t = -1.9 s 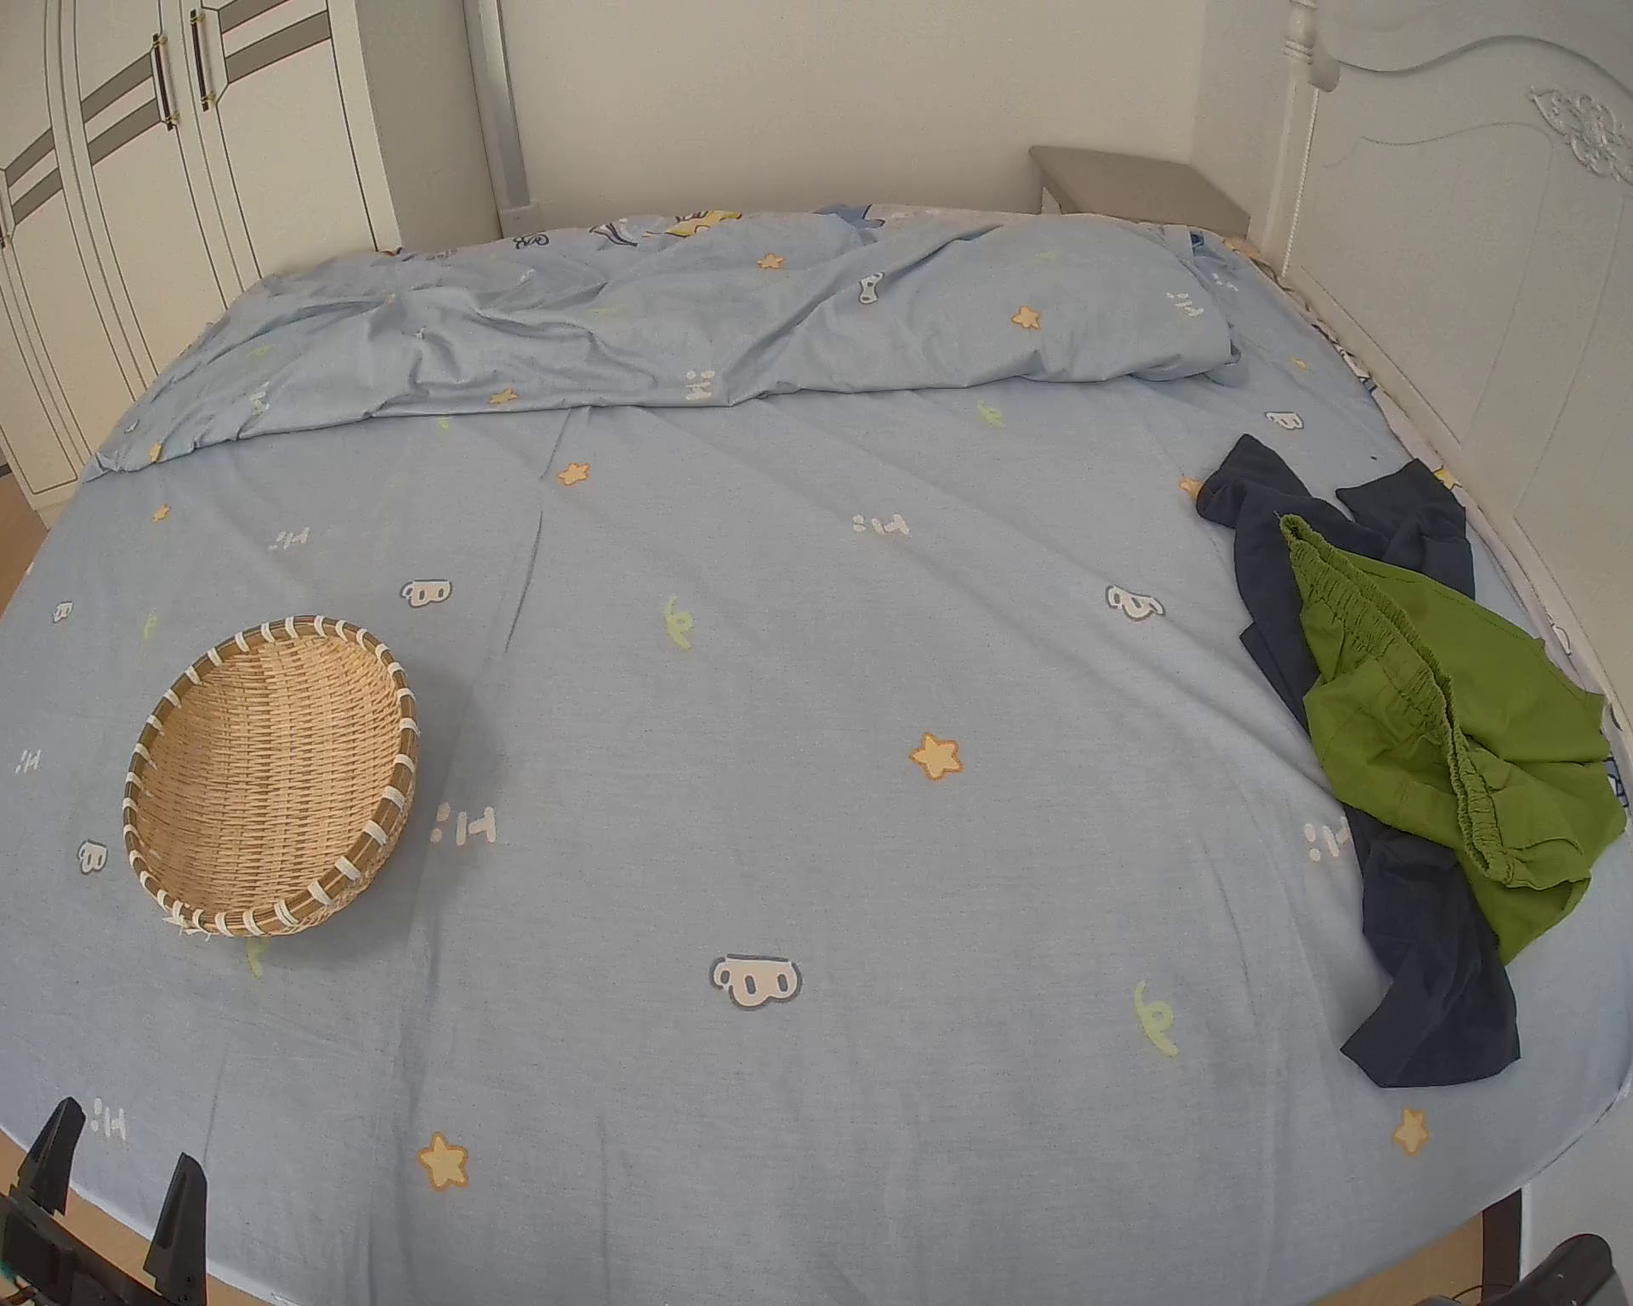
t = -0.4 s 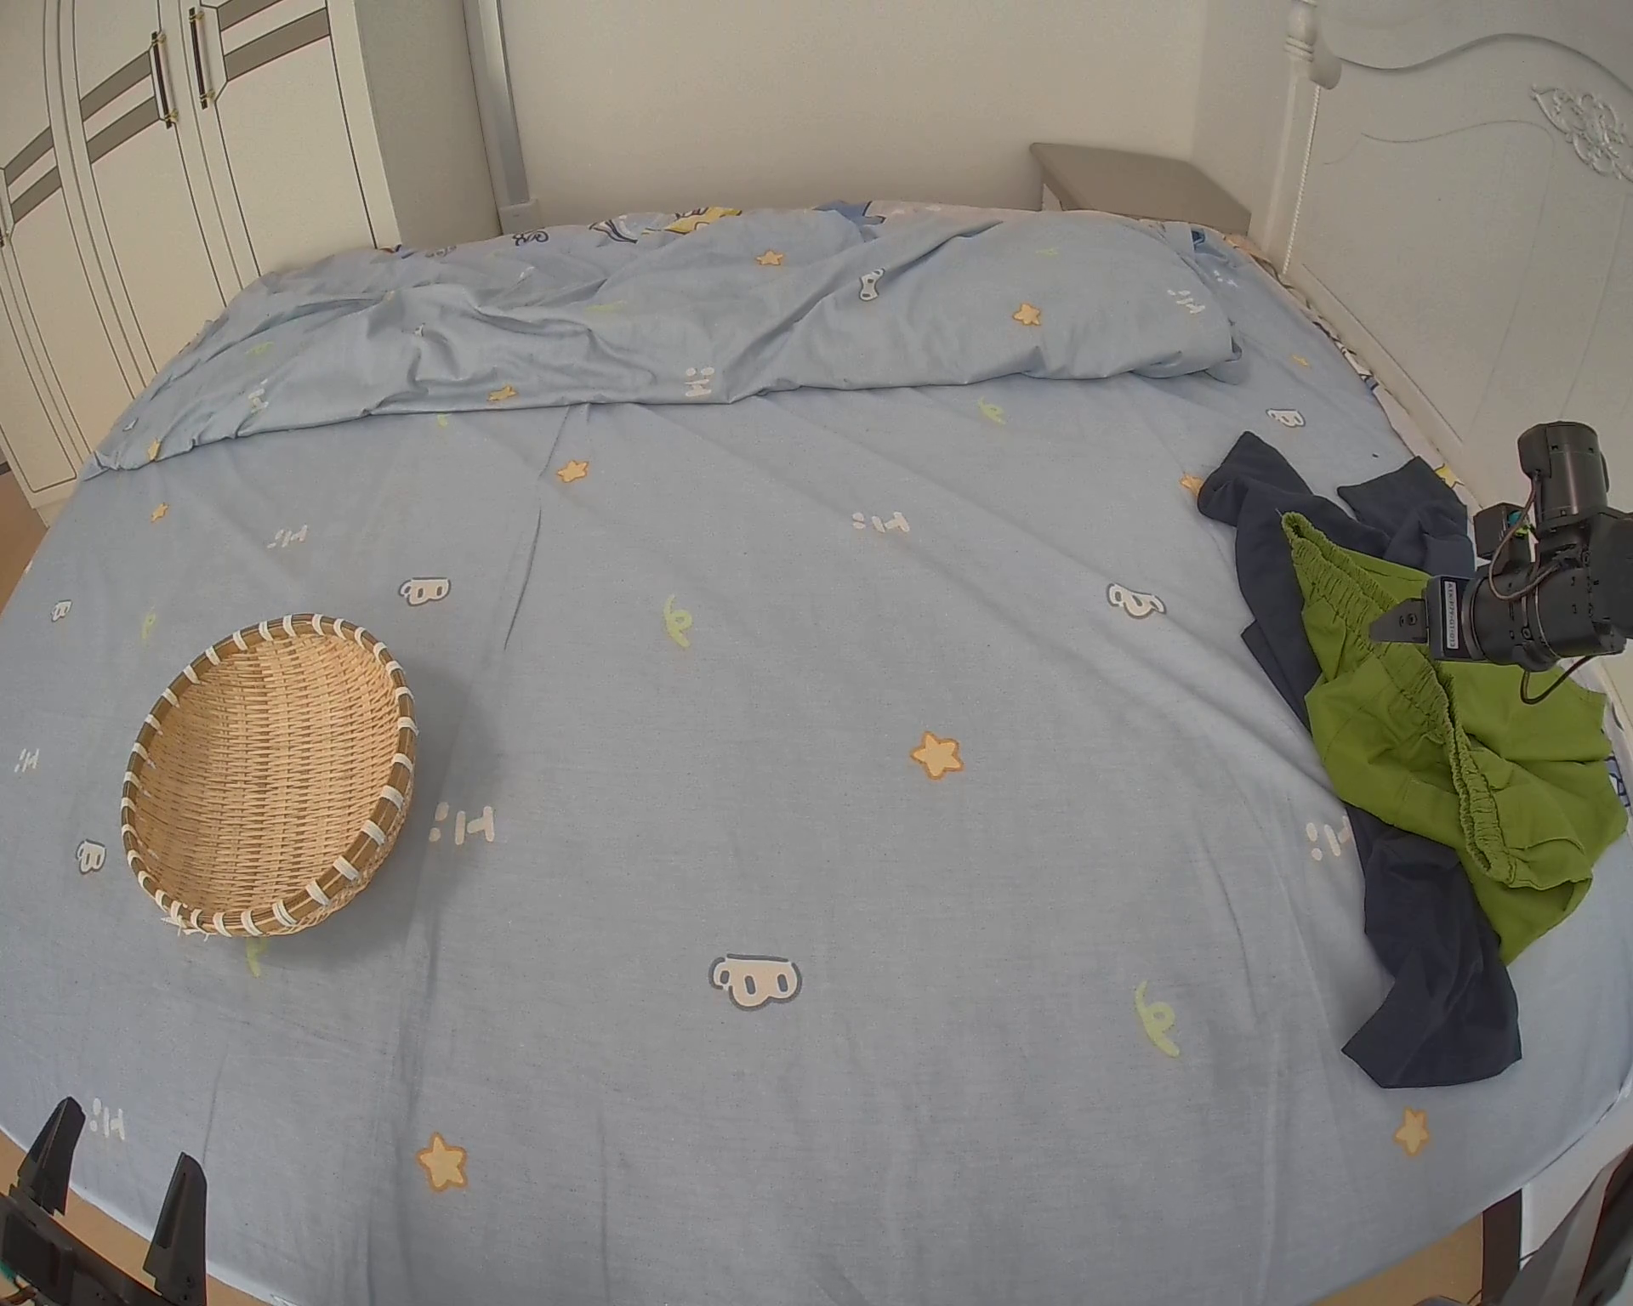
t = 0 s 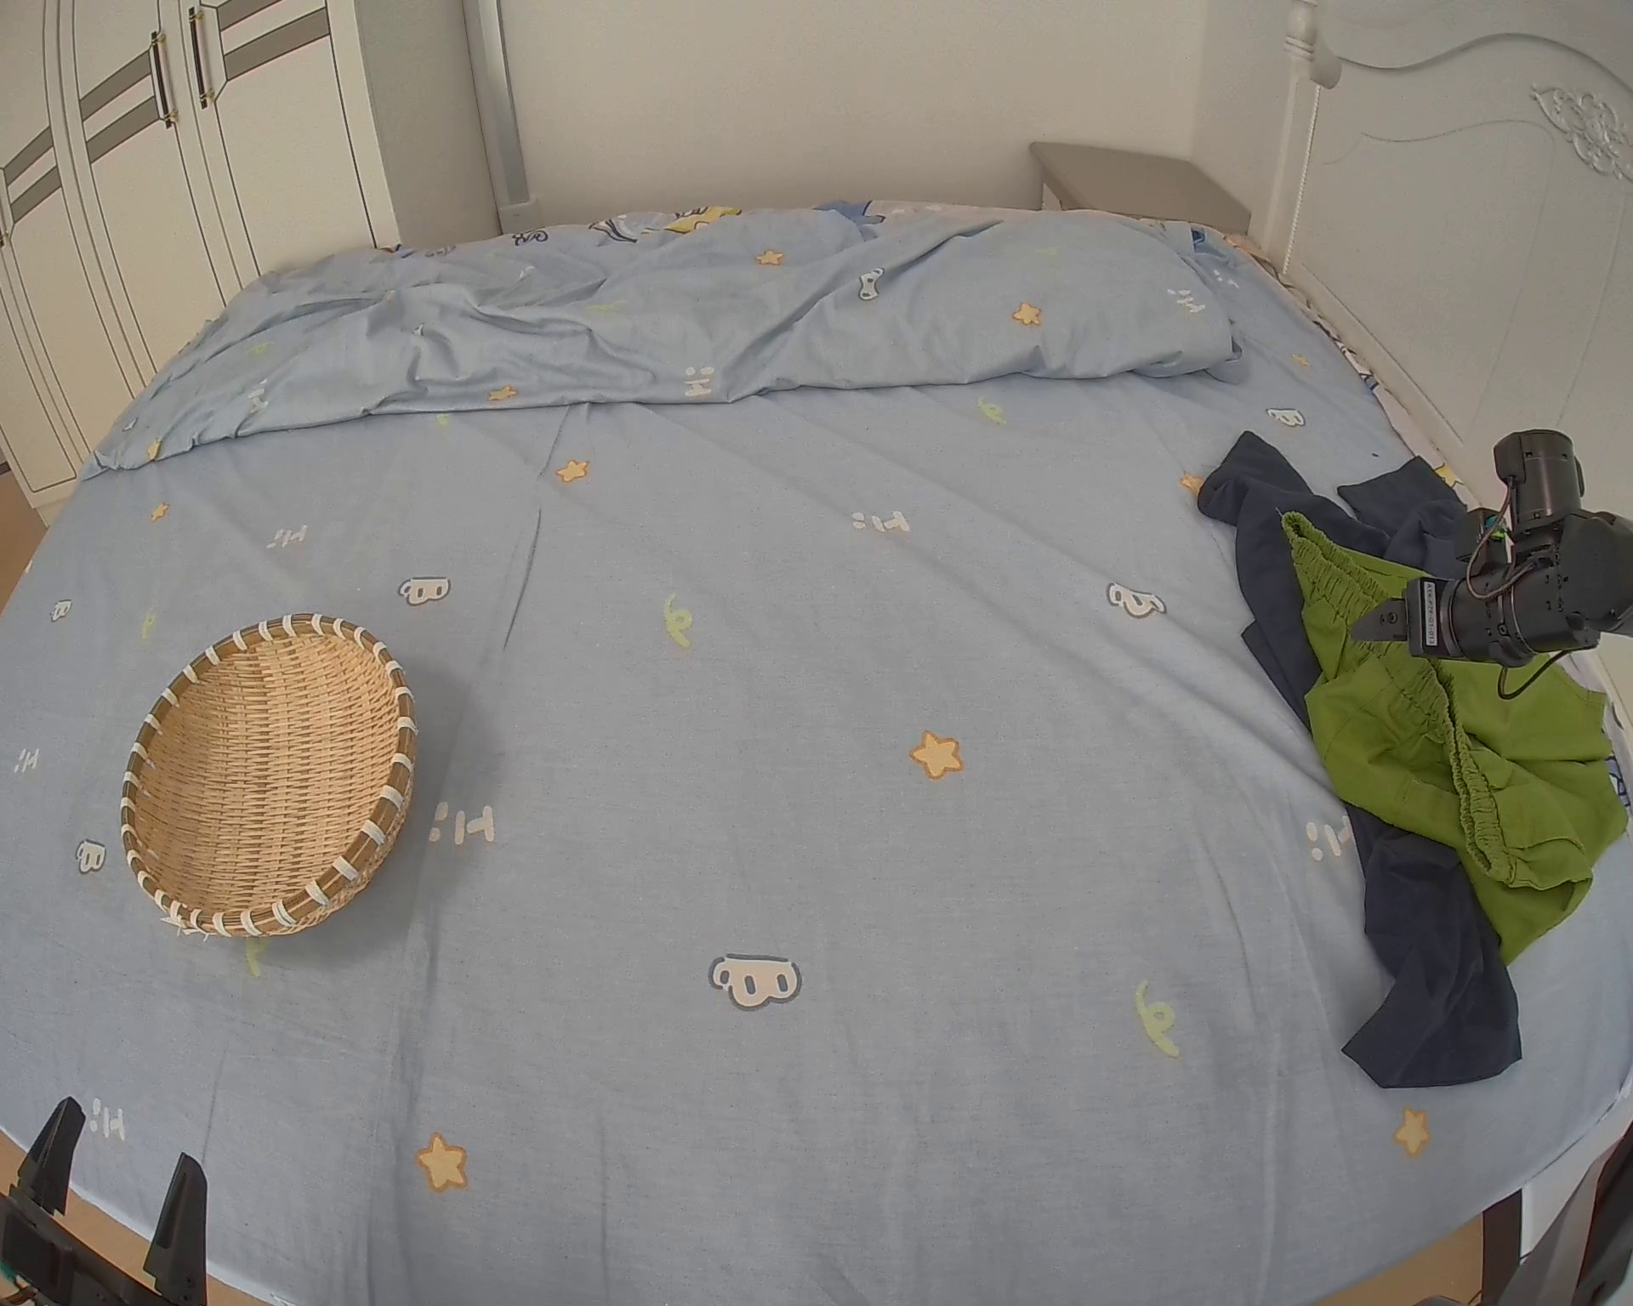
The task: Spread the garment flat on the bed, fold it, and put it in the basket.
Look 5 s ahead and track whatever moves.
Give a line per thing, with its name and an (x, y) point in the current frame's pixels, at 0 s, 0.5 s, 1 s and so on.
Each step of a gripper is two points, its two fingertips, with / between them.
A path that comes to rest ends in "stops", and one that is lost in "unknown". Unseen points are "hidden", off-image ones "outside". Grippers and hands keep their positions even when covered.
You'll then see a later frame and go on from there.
green drawstring shorts: (1454, 730) (1454, 730) (1460, 730) (1421, 730) (1272, 753) (1035, 802) (990, 868) (939, 872) stops
robot's left gripper: (70, 1094)/(182, 1153) (70, 1093)/(182, 1153) (70, 1093)/(182, 1153) (70, 1093)/(182, 1153) (70, 1093)/(182, 1153) (70, 1093)/(182, 1153) (70, 1093)/(182, 1153) (70, 1093)/(183, 1153) (66, 1086)/(180, 1154) (102, 978)/(165, 1046) (376, 933)/(452, 960)
robot's right gripper: (1350, 637)/(1434, 641) (1365, 673)/(1379, 674) (1348, 672)/(1357, 673) (1280, 560)/(1291, 564) (1117, 494)/(1131, 503) (802, 476)/(822, 487) (657, 617)/(754, 647) (670, 636)/(835, 685) (854, 757)/(990, 803) (1032, 835)/(1125, 879) (1101, 841)/(1179, 887)

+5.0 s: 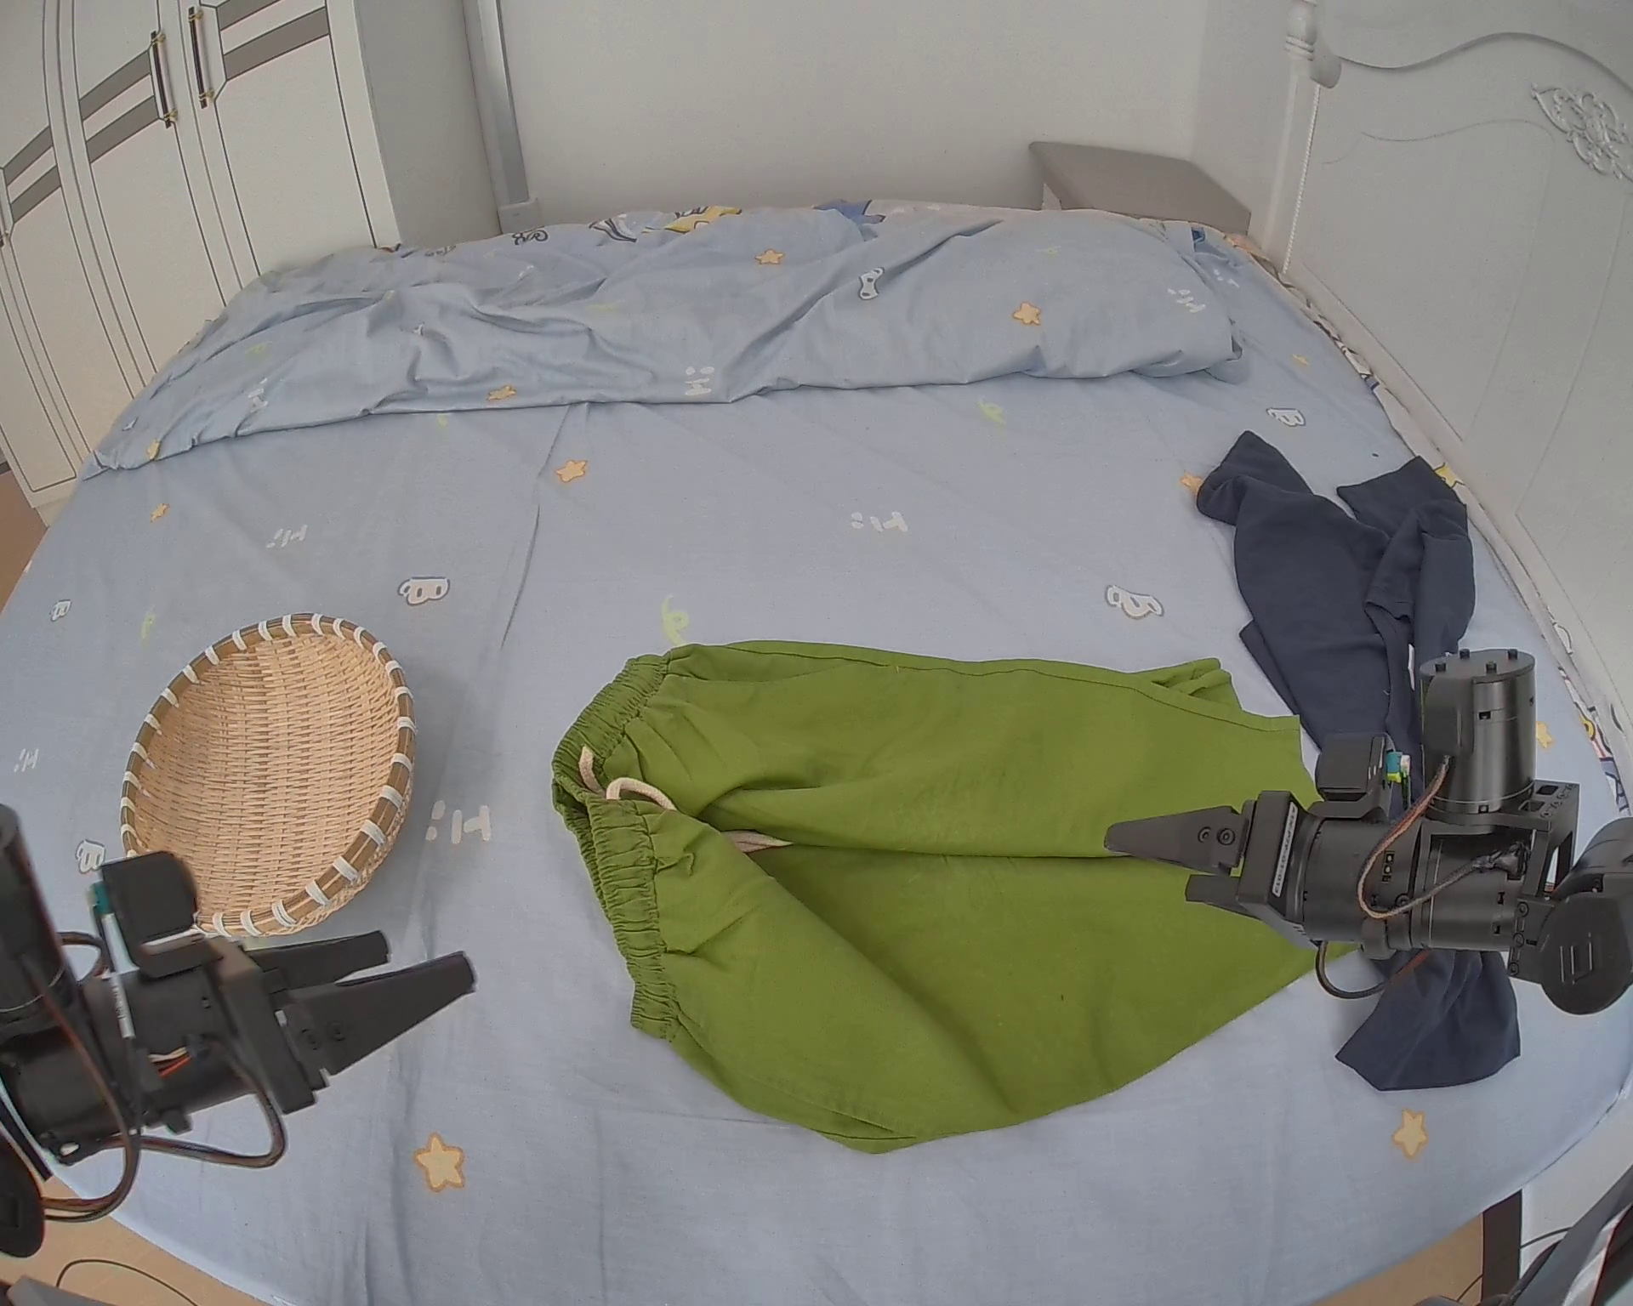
green drawstring shorts: (939, 872) (939, 872) (939, 872) (939, 872) (939, 872) (926, 872) (909, 872) (893, 872) (876, 879) (859, 886) (842, 893)
robot's left gripper: (376, 933)/(452, 960) (574, 999)/(651, 1020) (648, 1047)/(715, 1057) (623, 1010)/(686, 1016) (622, 1002)/(682, 1002) (658, 1027)/(671, 1028) (614, 1020)/(619, 1019) (493, 1051)/(498, 1048) (461, 1084)/(466, 1081) (425, 1066)/(430, 1064) (416, 1060)/(420, 1058)
robot's right gripper: (1101, 841)/(1179, 887) (1127, 850)/(1200, 892) (1137, 865)/(1209, 904) (1137, 868)/(1208, 906) (1137, 867)/(1209, 906) (1139, 863)/(1211, 902) (1141, 863)/(1212, 901) (1143, 894)/(1217, 928) (1160, 990)/(1237, 1004) (1175, 998)/(1244, 1015) (1206, 996)/(1273, 1020)

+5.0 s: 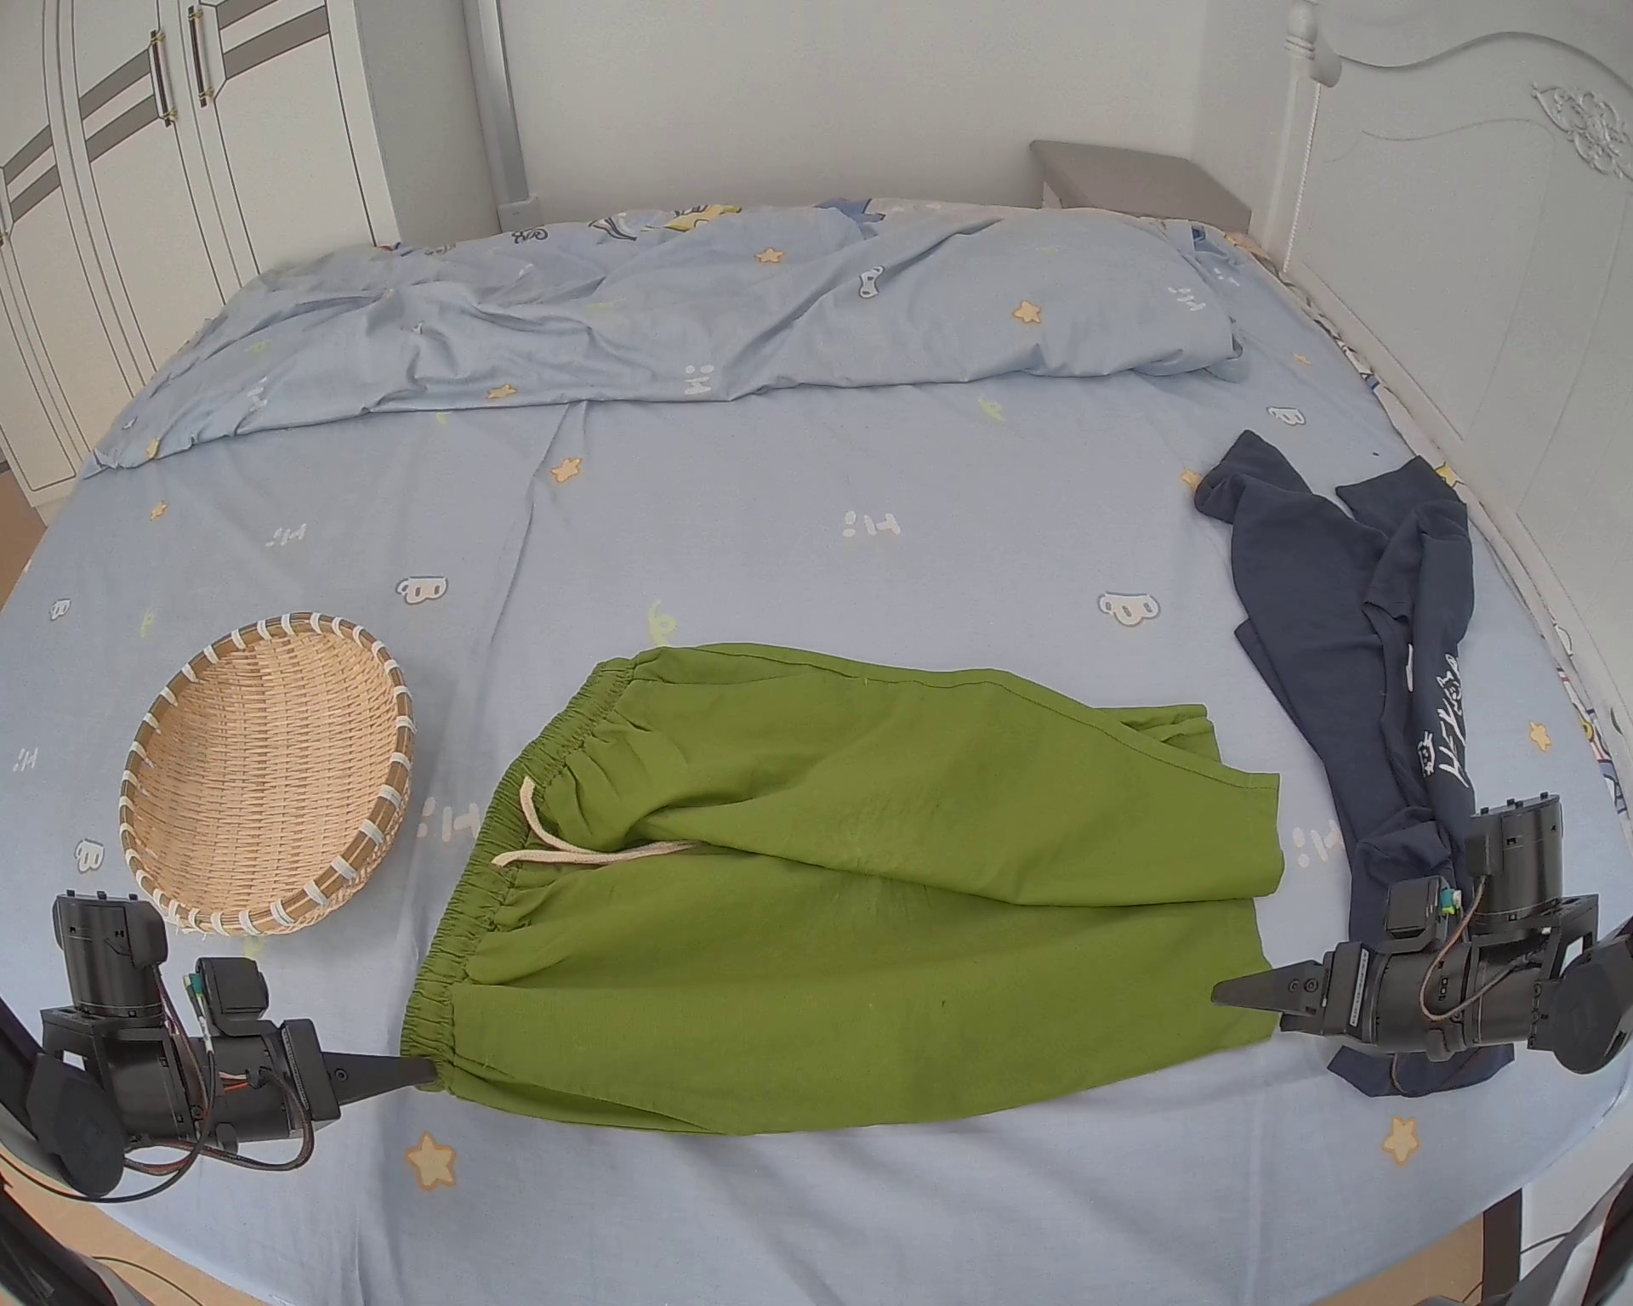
green drawstring shorts: (842, 893) (842, 893) (842, 893) (844, 906) (846, 927) (849, 948) (846, 989) (841, 1018) stops
robot's left gripper: (416, 1060)/(420, 1058) (419, 1066)/(423, 1064) (420, 1067)/(425, 1065) (423, 1070)/(427, 1068) (423, 1071)/(427, 1068) (423, 1099)/(427, 1096) (408, 1176)/(414, 1175) (401, 1215)/(406, 1215) (381, 1231)/(447, 1232) (340, 1160)/(400, 1144) (332, 796)/(387, 751)
robot's right gripper: (1206, 996)/(1273, 1020) (1216, 994)/(1272, 1018) (1208, 984)/(1246, 1018) (1194, 994)/(1227, 1030) (1215, 1030)/(1218, 1033) (1248, 1071)/(1250, 1074) (1263, 1129)/(1267, 1130) (1232, 1171)/(1236, 1171) (1205, 1192)/(1260, 1183) (1264, 1123)/(1315, 1110) (1341, 882)/(1384, 882)

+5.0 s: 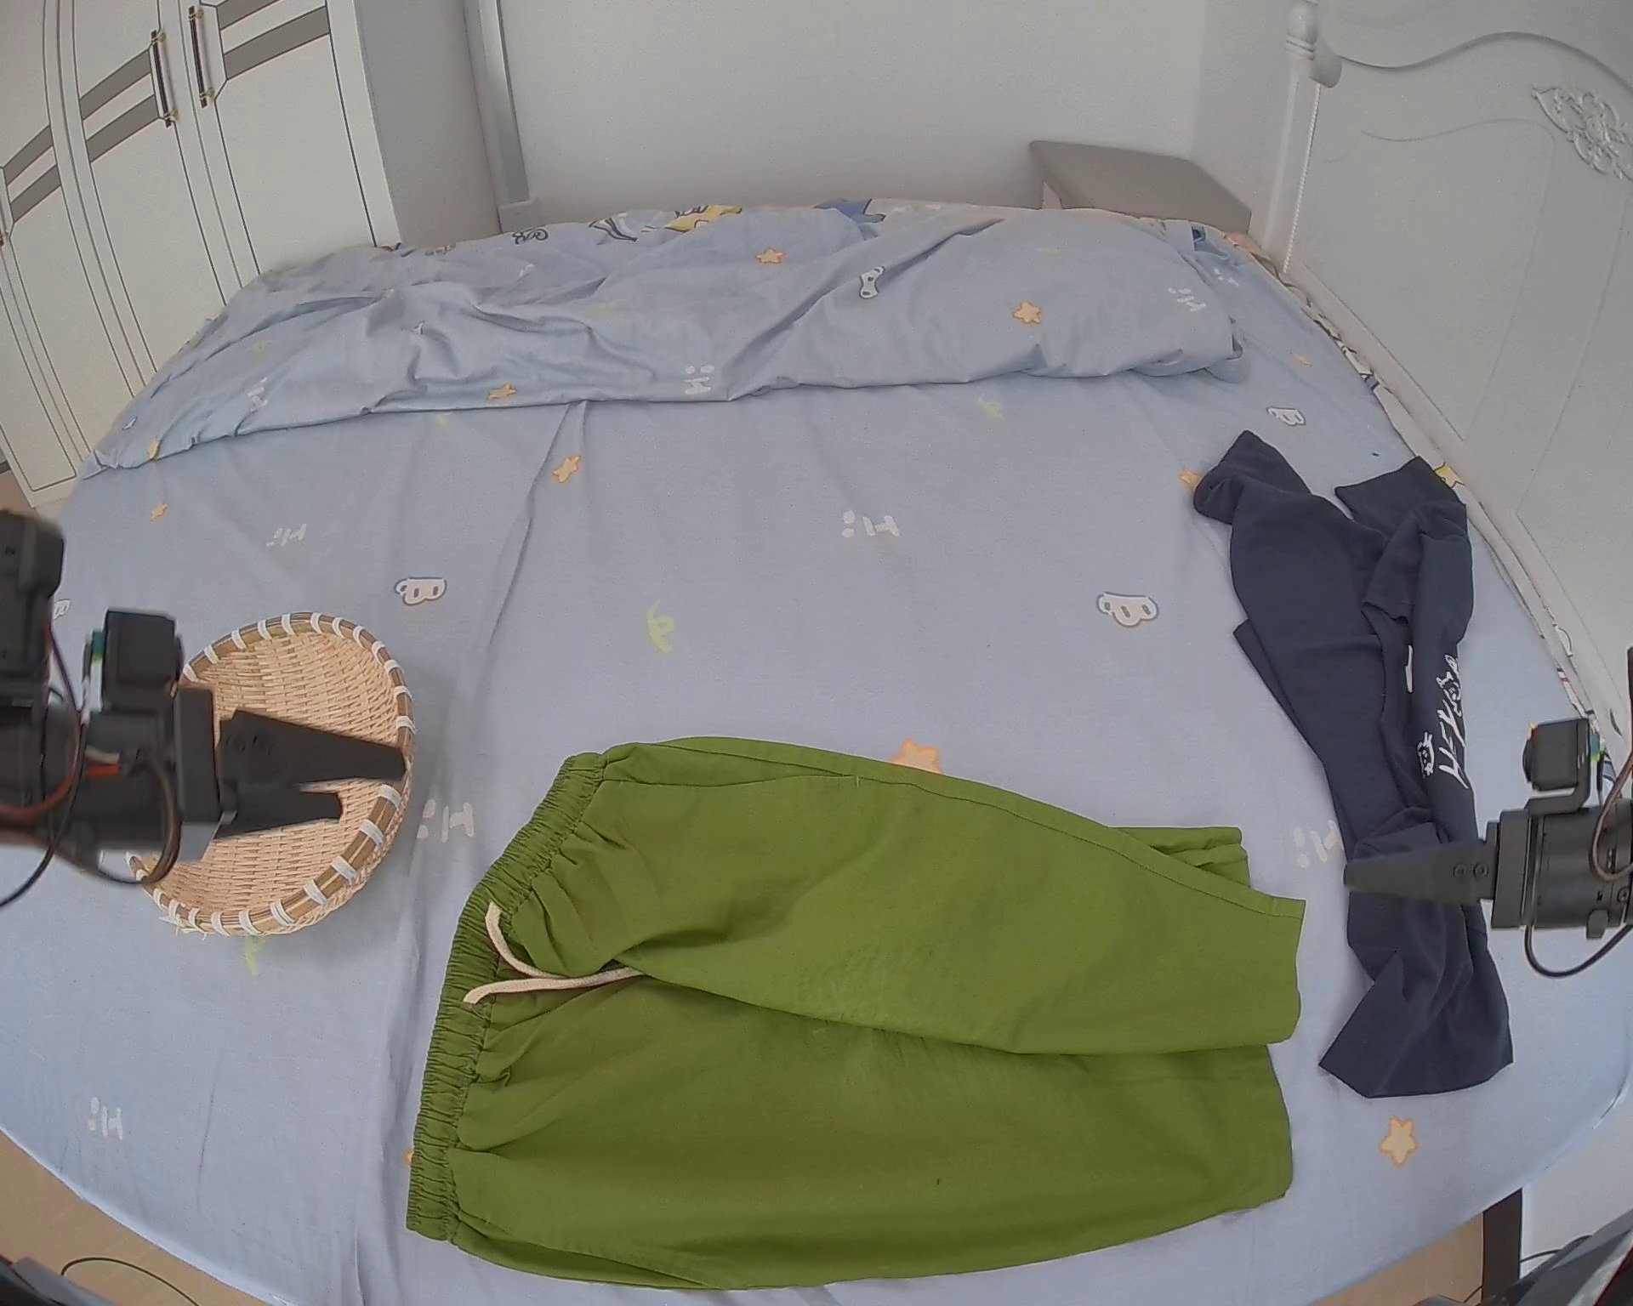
green drawstring shorts: (842, 1020) (842, 1020) (842, 1020) (842, 1020) (842, 1020) (842, 1020) (842, 1020) (842, 1020) (853, 1000) (868, 972) (879, 941)
robot's left gripper: (332, 796)/(387, 751) (491, 650)/(565, 595) (548, 724)/(625, 679) (570, 759)/(647, 717) (603, 747)/(612, 743) (597, 746)/(606, 740) (597, 744)/(606, 739) (598, 744)/(607, 739) (587, 727)/(596, 722) (567, 689)/(576, 684) (558, 677)/(567, 671)
robot's right gripper: (1341, 882)/(1384, 882) (1346, 801)/(1387, 805) (1332, 819)/(1374, 819) (1323, 819)/(1366, 821) (1298, 831)/(1347, 844) (1264, 878)/(1315, 894) (1229, 904)/(1282, 913) (1247, 918)/(1260, 920) (1264, 895)/(1268, 896) (1321, 765)/(1324, 767) (1379, 659)/(1380, 661)

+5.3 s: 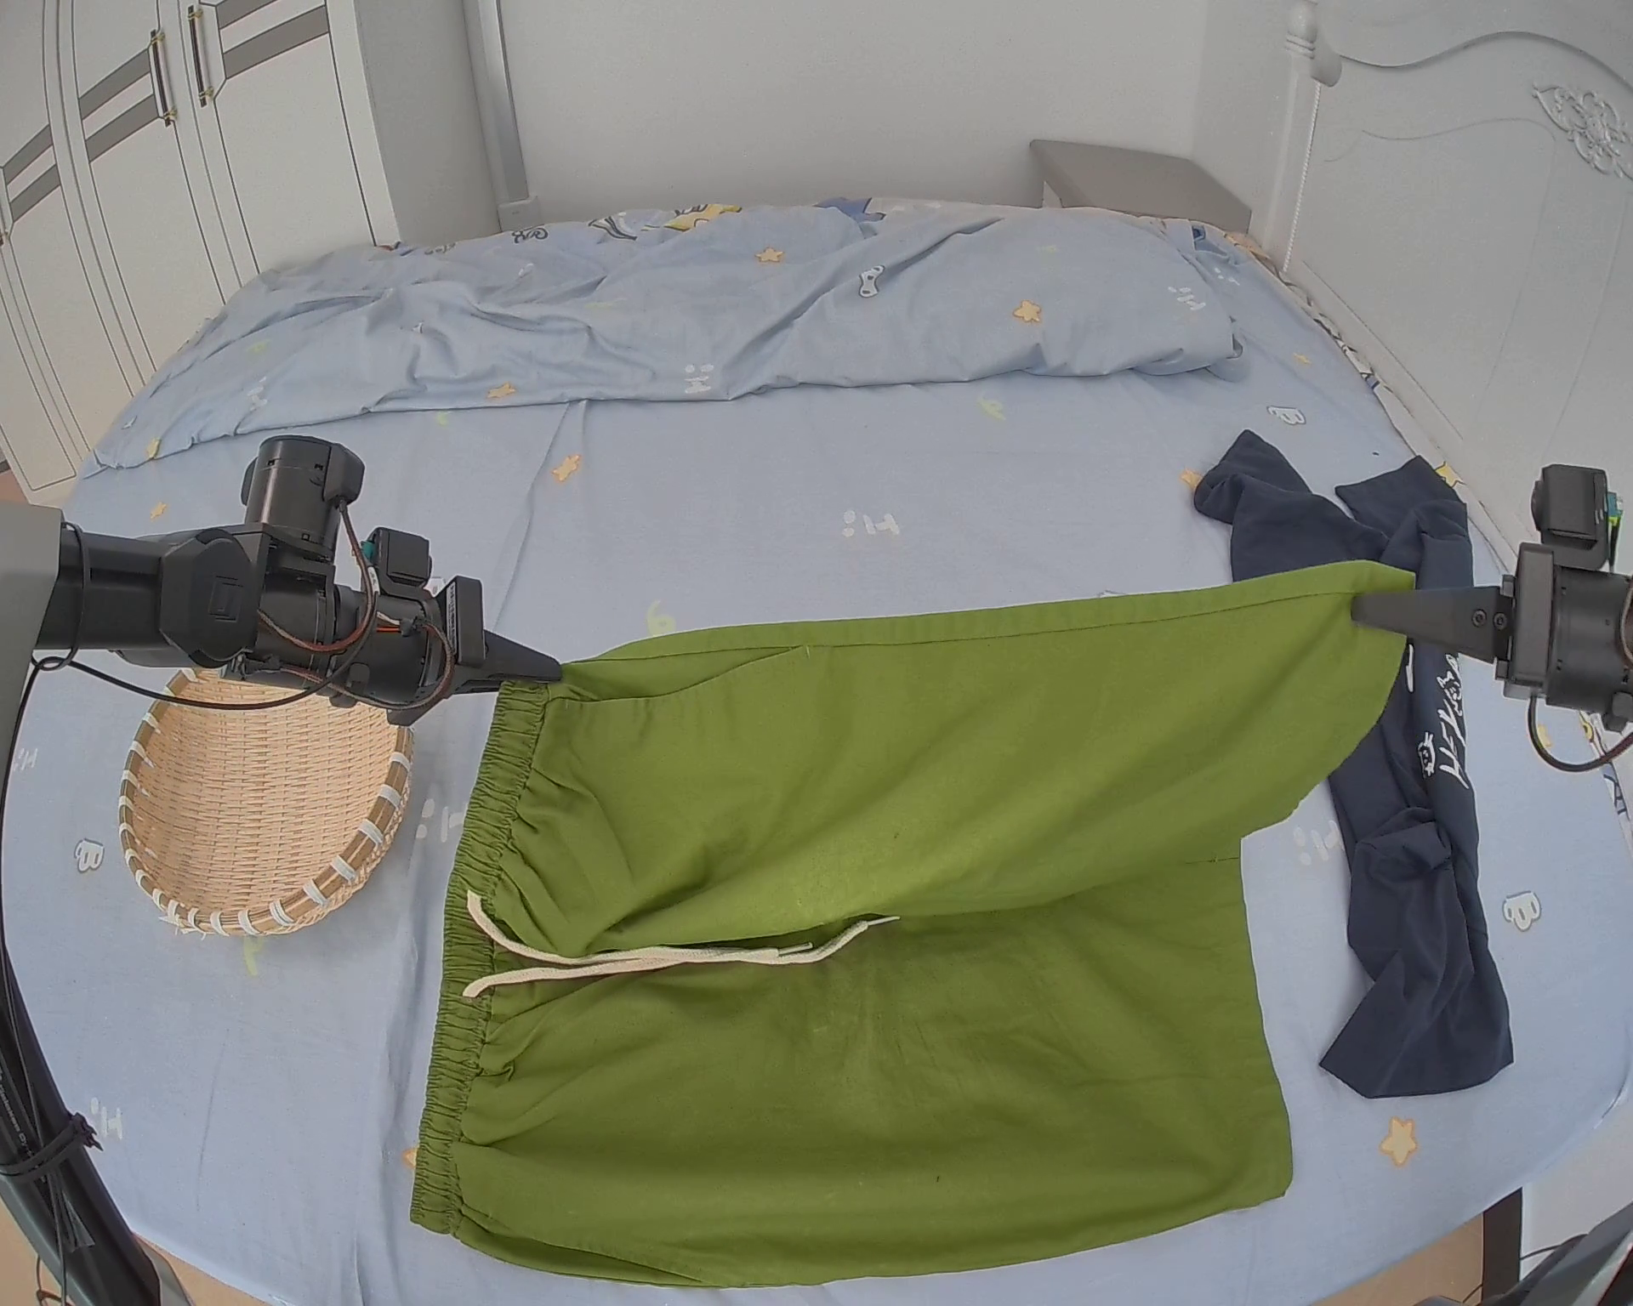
green drawstring shorts: (878, 928) (862, 900) (855, 885) (855, 879) (855, 878) (855, 892) stops
robot's left gripper: (537, 669)/(546, 663) (502, 632)/(510, 626) (483, 607)/(491, 602) (487, 601)/(494, 596) (489, 592)/(496, 587) (491, 591)/(498, 587) (468, 607)/(536, 567) (439, 624)/(508, 565) (399, 814)/(458, 744) (404, 1116)/(463, 1108) (421, 1139)/(478, 1126)
robot's right gripper: (1346, 605)/(1348, 607) (1253, 512)/(1257, 515) (1191, 500)/(1195, 502) (1164, 487)/(1168, 488) (1136, 512)/(1141, 513) (1130, 523)/(1139, 526) (1103, 522)/(1171, 541) (1141, 570)/(1211, 596) (1206, 744)/(1271, 761) (1284, 933)/(1338, 931) (1306, 946)/(1357, 940)

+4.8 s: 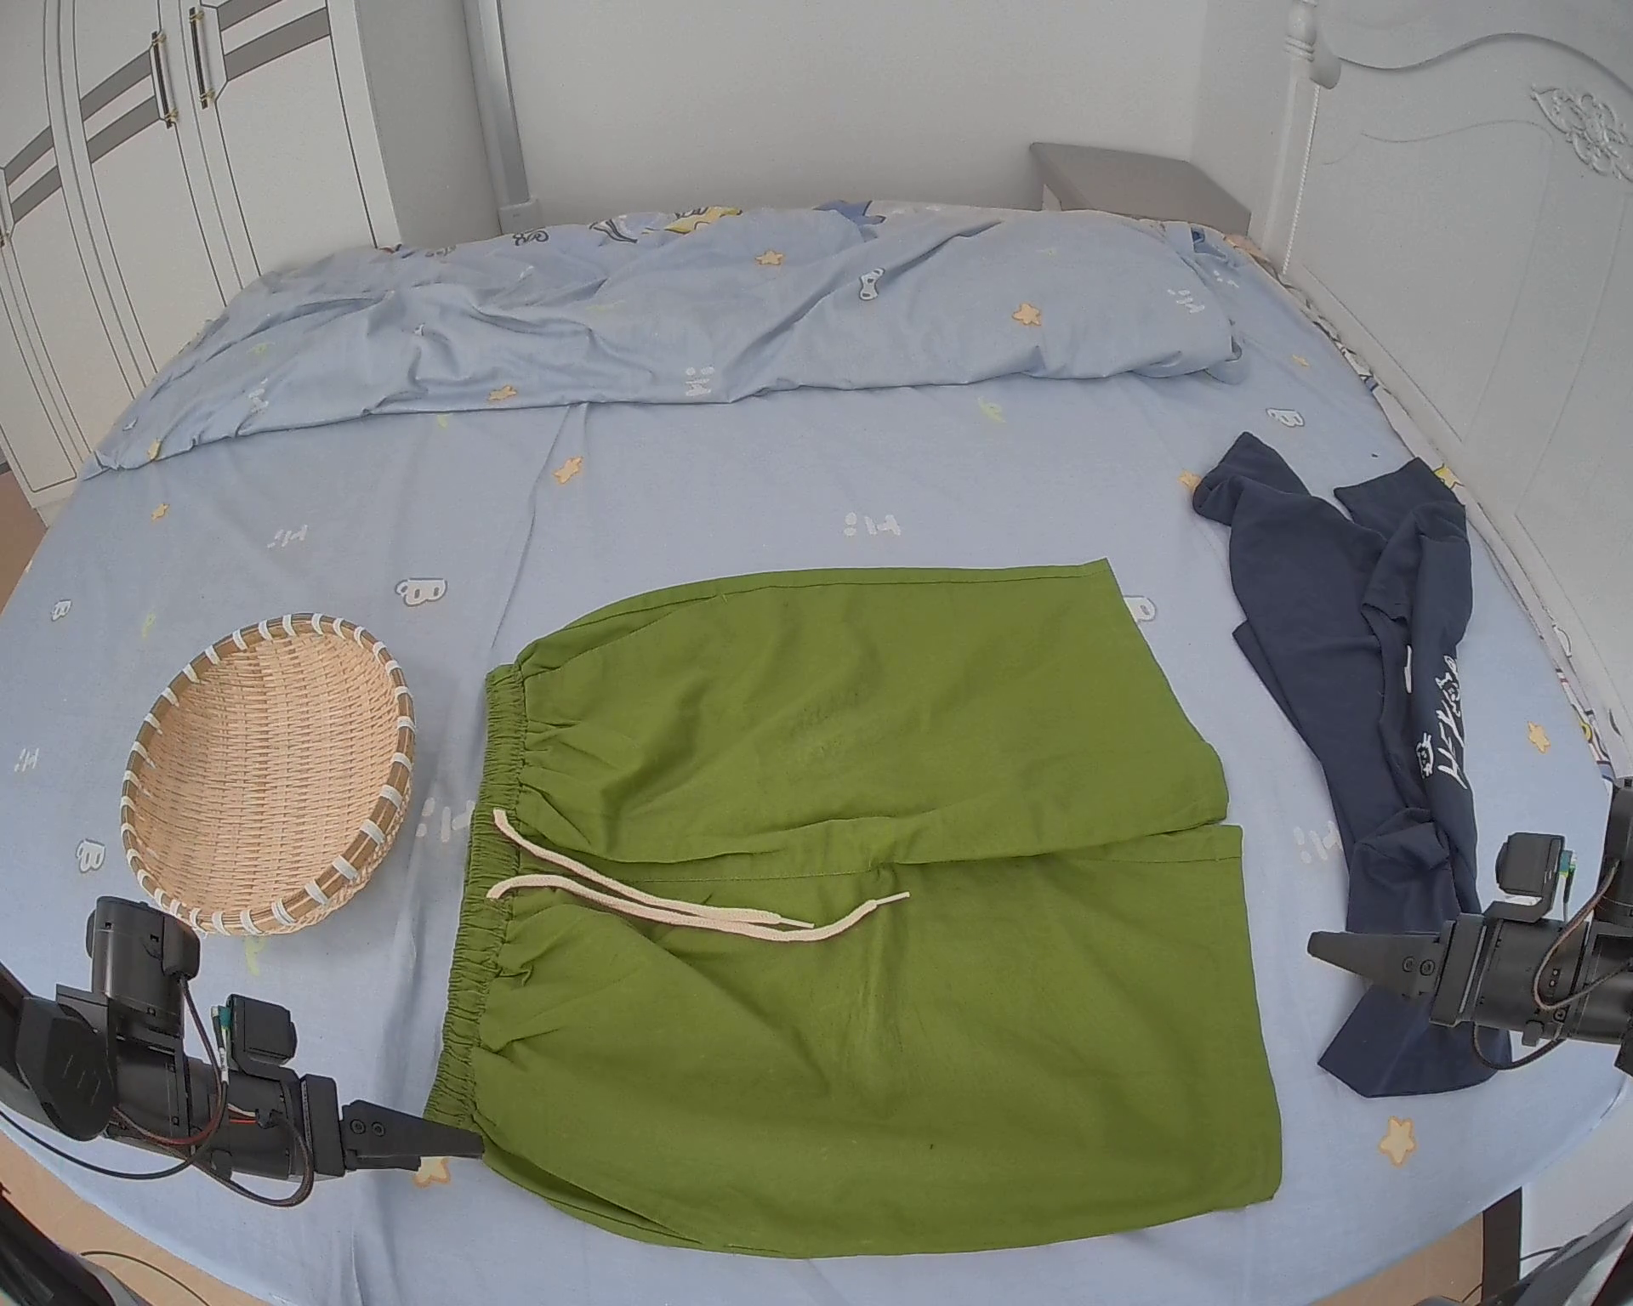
robot's left gripper: (411, 1147)/(469, 1134) (433, 1123)/(490, 1106) (442, 1093)/(490, 1080) (456, 1112)/(461, 1111) (421, 1123)/(425, 1122) (419, 1130)/(424, 1129) (420, 1130)/(424, 1129) (420, 1129)/(424, 1128) (419, 1130)/(423, 1129) (421, 1136)/(425, 1135) (404, 1145)/(409, 1144)
robot's right gripper: (1303, 947)/(1355, 940) (1316, 931)/(1367, 927) (1326, 922)/(1372, 919) (1313, 967)/(1361, 960) (1249, 1135)/(1302, 1118) (1215, 1193)/(1270, 1172) (1198, 1200)/(1249, 1187) (1184, 1209)/(1234, 1197) (1188, 1212)/(1232, 1201) (1209, 1215)/(1215, 1214) (1230, 1239)/(1236, 1238)

